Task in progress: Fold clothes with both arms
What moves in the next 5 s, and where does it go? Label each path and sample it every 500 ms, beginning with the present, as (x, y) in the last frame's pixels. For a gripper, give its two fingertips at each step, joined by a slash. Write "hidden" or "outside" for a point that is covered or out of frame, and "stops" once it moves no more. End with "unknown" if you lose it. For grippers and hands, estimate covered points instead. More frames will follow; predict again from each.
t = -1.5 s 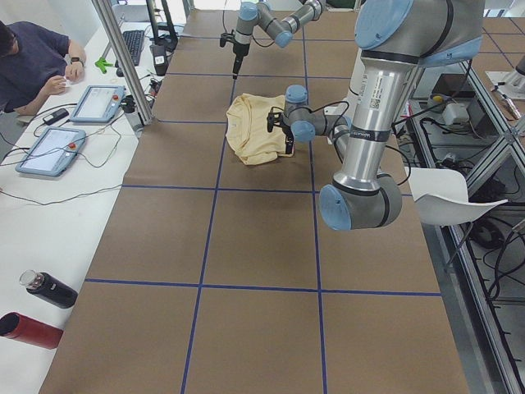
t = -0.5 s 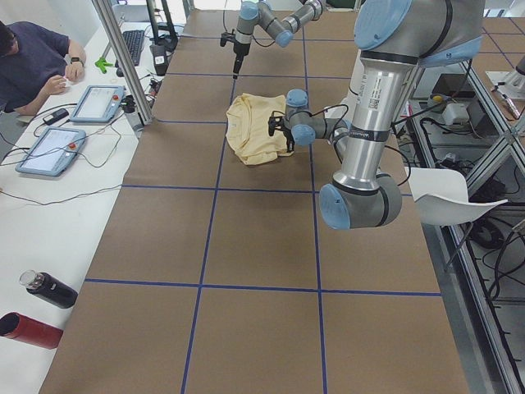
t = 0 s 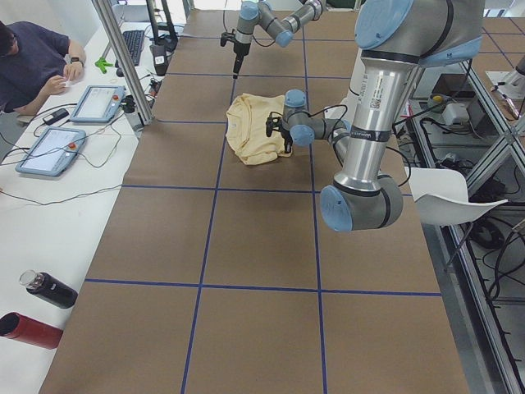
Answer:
yellow shirt: (258, 128) (248, 133) (239, 138) (229, 143) stops
robot's left gripper: (286, 153)/(286, 153) (260, 165)/(260, 165) (213, 170)/(213, 170) (187, 160)/(187, 160) (175, 165)/(180, 159) (179, 173)/(190, 159) stops
robot's right gripper: (235, 79)/(238, 70) (236, 79)/(239, 70) (236, 79)/(239, 70) (236, 80)/(239, 71) (235, 83)/(238, 74) (236, 104)/(240, 94) (241, 126)/(244, 113) (246, 132)/(245, 120) (250, 134)/(248, 123) (251, 134)/(249, 125) (250, 129)/(249, 126)

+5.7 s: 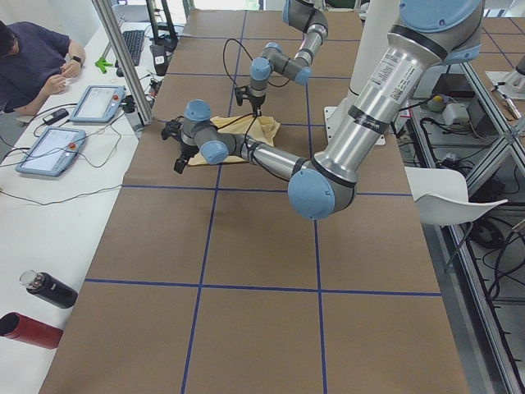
robot's left gripper: (180, 173)/(191, 158) (180, 172)/(191, 158) (193, 162)/(201, 145) (239, 153)/(243, 135) (269, 162)/(270, 145) (272, 158)/(271, 146) (273, 158)/(273, 149) (273, 154)/(273, 153) stops
robot's right gripper: (255, 116)/(255, 116) (253, 116)/(251, 105) (239, 107)/(238, 94) (238, 93)/(238, 83) (237, 87)/(237, 77) (237, 87)/(238, 77) (237, 87)/(238, 78) (239, 89)/(240, 80) (247, 100)/(250, 90) (255, 113)/(259, 105) (252, 118)/(255, 112)

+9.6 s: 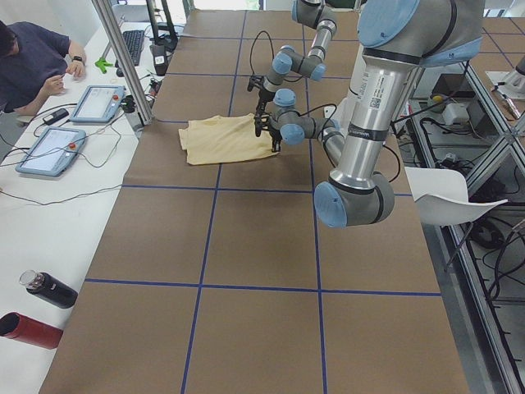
yellow shirt: (231, 140) (231, 140) (231, 139) (231, 139) (239, 135) (254, 127) (259, 124) (258, 125) (257, 125) (255, 126) (251, 128)
robot's left gripper: (274, 152)/(274, 151) (274, 152)/(274, 151) (274, 152)/(274, 152) (273, 152)/(273, 152) (274, 148)/(274, 148) (289, 129)/(289, 129) (310, 114)/(310, 114) (302, 121)/(302, 121) (277, 120)/(277, 120) (263, 119)/(263, 119) (248, 130)/(248, 129)
robot's right gripper: (255, 119)/(257, 110) (254, 120)/(255, 113) (253, 121)/(254, 116) (254, 118)/(254, 117) (257, 114)/(257, 114) (278, 100)/(278, 100) (294, 95)/(294, 95) (283, 94)/(283, 94) (265, 93)/(265, 93) (251, 101)/(251, 101) (244, 106)/(244, 105)

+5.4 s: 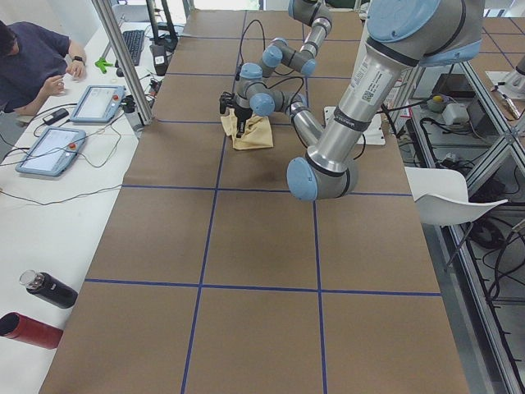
yellow shirt: (249, 129) (249, 130) (249, 130) (249, 130) (248, 129) (246, 129) (240, 127) stops
robot's left gripper: (238, 138)/(238, 138) (231, 143)/(233, 134) (224, 157)/(233, 143) (223, 164)/(232, 150) stops
robot's right gripper: (242, 104)/(242, 104) (237, 104)/(240, 97) (244, 109)/(247, 98) (263, 123)/(265, 112) (264, 132)/(265, 122) (260, 126)/(260, 126) (243, 116)/(243, 115) (240, 113)/(239, 112) (246, 122)/(244, 109) (252, 125)/(250, 116) (248, 120)/(248, 119)

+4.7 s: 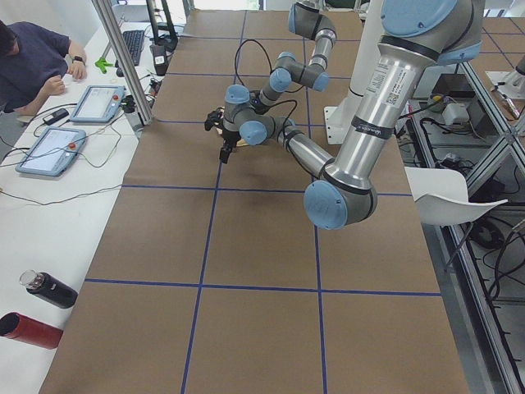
robot's right gripper: (250, 122)/(250, 119) (246, 118)/(246, 118) (242, 116)/(242, 116) (244, 121)/(241, 110) (245, 120)/(243, 111) (237, 111)/(237, 111) (221, 110)/(221, 110) (213, 112)/(213, 111) (209, 110)/(208, 100) (213, 90)/(213, 78) (231, 55)/(228, 44)

